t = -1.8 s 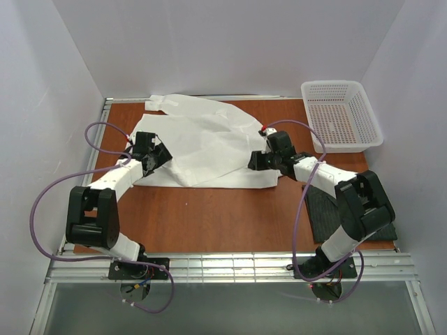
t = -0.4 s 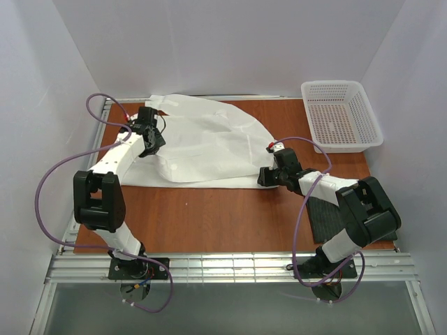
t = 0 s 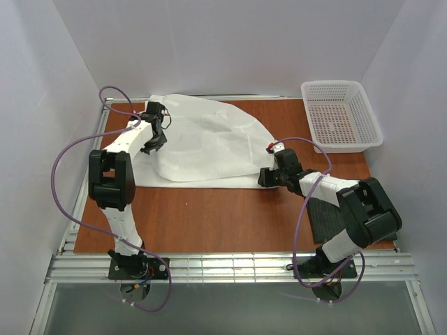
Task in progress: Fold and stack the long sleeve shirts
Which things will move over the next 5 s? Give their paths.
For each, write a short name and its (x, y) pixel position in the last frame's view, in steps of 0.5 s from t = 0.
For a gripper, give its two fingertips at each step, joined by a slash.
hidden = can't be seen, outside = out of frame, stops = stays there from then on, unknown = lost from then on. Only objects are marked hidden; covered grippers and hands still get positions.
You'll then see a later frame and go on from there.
left gripper: (149, 154)/(152, 152) (151, 154)/(154, 151) (154, 167)/(156, 164) (156, 171)/(162, 161) (159, 172)/(166, 161) (159, 163)/(161, 161) (147, 157)/(149, 154) (142, 166)/(145, 163) (137, 175)/(140, 173) (143, 167)/(151, 158) (147, 169)/(155, 157)
right gripper: (260, 186)/(258, 181) (262, 185)/(260, 181) (261, 186)/(258, 183) (261, 187)/(258, 183) (261, 188)/(259, 185) (261, 189)/(259, 186) (262, 189)/(260, 186) (262, 188)/(259, 184) (261, 186)/(259, 182) (242, 162)/(238, 157) (251, 171)/(248, 168)

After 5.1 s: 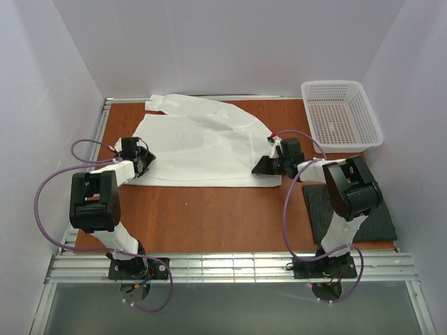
white long sleeve shirt: (203, 147) (202, 148) (202, 149) (202, 157) (206, 175) (207, 180) stops
left gripper: (147, 170)/(156, 158) (143, 174)/(153, 161) (139, 178)/(149, 165) (136, 192)/(147, 176) (136, 204)/(147, 186) (129, 187)/(142, 167) (133, 171)/(145, 153) (137, 158)/(147, 142) (140, 154)/(150, 138) (136, 164)/(148, 147) (130, 162)/(141, 146)
right gripper: (255, 174)/(251, 172) (254, 178)/(250, 173) (252, 182)/(249, 175) (252, 196)/(250, 188) (255, 211)/(253, 202) (261, 197)/(260, 185) (265, 175)/(264, 165) (266, 158)/(267, 149) (266, 155)/(267, 149) (270, 155)/(268, 150) (273, 150)/(271, 146)

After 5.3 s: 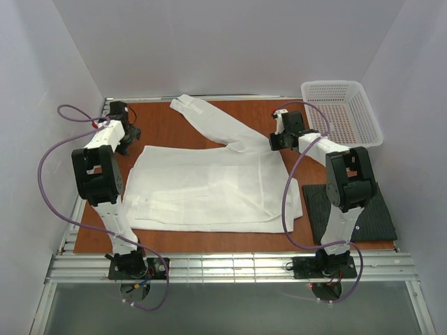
left gripper: (128, 155)/(139, 139) (143, 154)/(154, 143) (145, 153)/(151, 147) (144, 155)/(147, 153) (139, 156)/(142, 153) (136, 152)/(140, 149) (137, 157)/(144, 151) (139, 163)/(148, 153) (142, 171)/(155, 156) (145, 178)/(162, 160) (144, 178)/(162, 160)
right gripper: (272, 150)/(270, 146) (271, 154)/(269, 149) (272, 151)/(270, 147) (274, 149)/(272, 144) (276, 153)/(274, 149) (277, 160)/(275, 156) (275, 155)/(272, 150) (274, 150)/(269, 143) (265, 144)/(258, 137) (248, 141)/(242, 135) (241, 146)/(236, 140)

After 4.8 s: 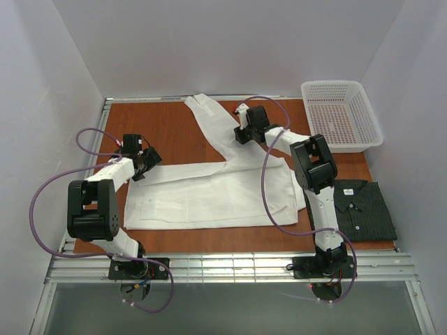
white long sleeve shirt: (216, 185) (216, 185) (213, 193) stops
left gripper: (145, 178)/(162, 160) (144, 177)/(161, 159) (142, 175)/(160, 157) (142, 174)/(160, 156) (142, 174)/(160, 156) (143, 174)/(161, 156) (162, 164)/(176, 150) (192, 154)/(201, 146) (214, 170)/(221, 166) (218, 174)/(222, 171) (209, 186)/(212, 183)
right gripper: (242, 144)/(235, 137) (240, 149)/(237, 144) (245, 191)/(240, 186) (251, 193)/(246, 187) (250, 160)/(246, 154) (247, 152)/(244, 147) (240, 157)/(237, 152) (231, 165)/(228, 161) (230, 173)/(226, 169) (231, 174)/(228, 170) (243, 174)/(237, 166)

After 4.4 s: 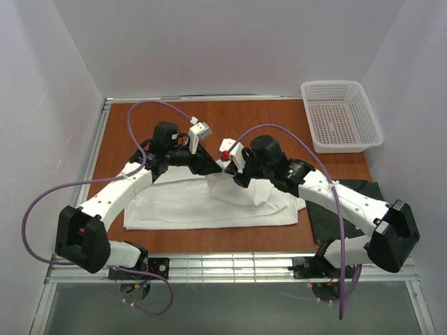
left gripper: (219, 172)/(223, 170) (211, 184)/(213, 181) (202, 196)/(204, 193) (196, 190)/(197, 186) (191, 175)/(192, 171) (186, 160)/(187, 156) (167, 172)/(169, 169) (154, 174)/(157, 170) stops
right gripper: (230, 174)/(226, 171) (242, 174)/(236, 167) (254, 173)/(245, 163) (260, 177)/(251, 164) (264, 183)/(257, 168) (268, 188)/(262, 173) (265, 195)/(258, 183) (264, 196)/(255, 186) (239, 212)/(228, 202) (210, 223)/(202, 215) (200, 227)/(197, 220)

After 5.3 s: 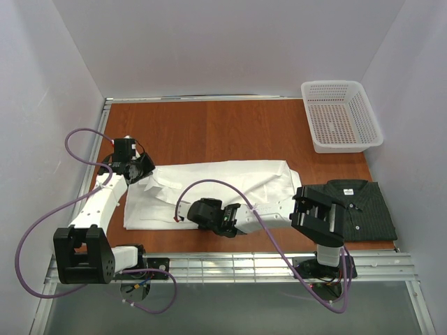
white long sleeve shirt: (213, 195) (213, 195) (213, 195) (212, 195) (211, 195) (209, 194) (209, 194) (209, 194) (208, 193) (207, 189) (203, 186)
left gripper: (152, 174)/(155, 167) (150, 173)/(157, 165) (148, 171)/(158, 162) (150, 181)/(160, 170) (170, 192)/(176, 183) (199, 199)/(203, 194) (211, 208)/(213, 204) (207, 201)/(214, 197) (192, 189)/(203, 183) (162, 185)/(172, 175) (149, 184)/(160, 173)
right gripper: (200, 228)/(197, 221) (210, 215)/(203, 207) (220, 202)/(210, 193) (227, 206)/(220, 200) (229, 207)/(225, 204) (229, 199)/(225, 196) (238, 191)/(235, 188) (259, 180)/(253, 174) (267, 179)/(259, 170) (253, 198)/(247, 185) (240, 198)/(233, 184)

